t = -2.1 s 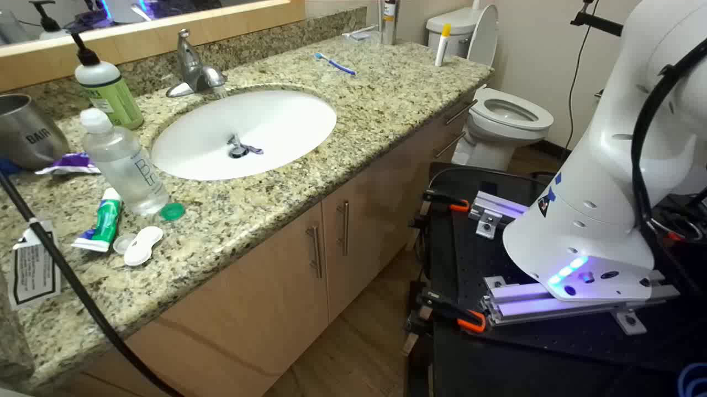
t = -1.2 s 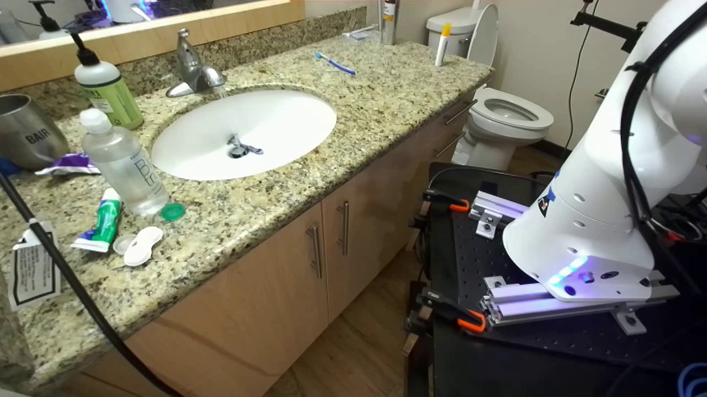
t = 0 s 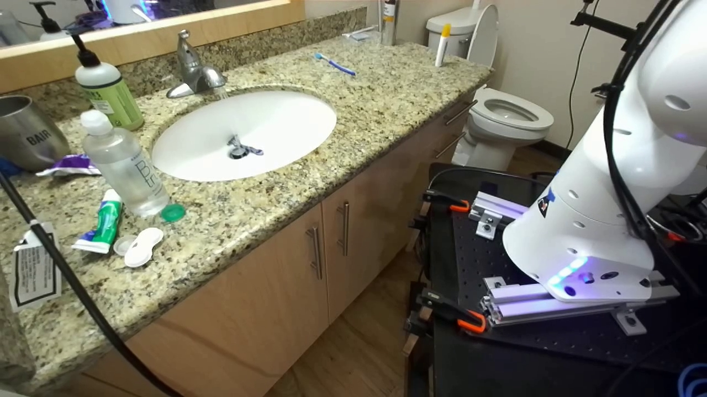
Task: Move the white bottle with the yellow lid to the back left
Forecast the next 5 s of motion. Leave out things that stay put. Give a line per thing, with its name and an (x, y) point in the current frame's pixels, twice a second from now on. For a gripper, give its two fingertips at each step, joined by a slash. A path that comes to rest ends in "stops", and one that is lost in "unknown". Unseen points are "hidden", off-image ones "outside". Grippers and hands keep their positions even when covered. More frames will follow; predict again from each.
gripper: outside outside (476, 1)/(444, 3) (470, 12)/(438, 13) (470, 18)/(438, 20) (469, 28)/(439, 32) (467, 41)/(438, 45) (460, 43)/(442, 46) (452, 38)/(444, 40) outside outside

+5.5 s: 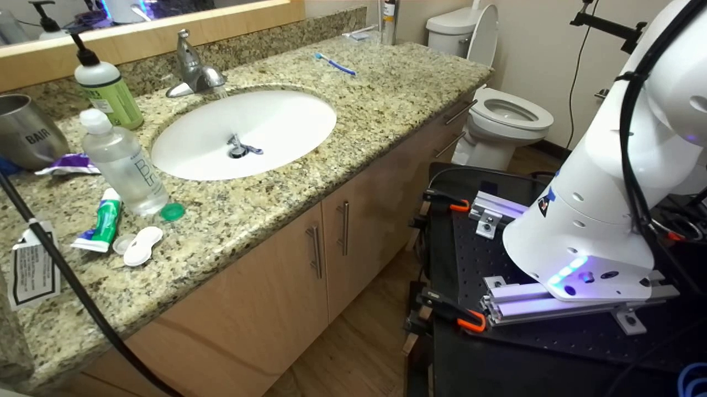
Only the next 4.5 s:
white bottle with yellow lid: hidden (330, 1) (304, 11) (280, 9) (279, 21) (284, 38) (289, 48) (282, 43) (285, 47) (286, 49)
gripper: outside outside (315, 2)/(304, 1) (285, 3)/outside (292, 15)/(284, 12) (291, 32)/(284, 29) (297, 47)/(291, 44) (289, 41)/(284, 38) (293, 45)/(287, 42) (294, 48)/(287, 44)

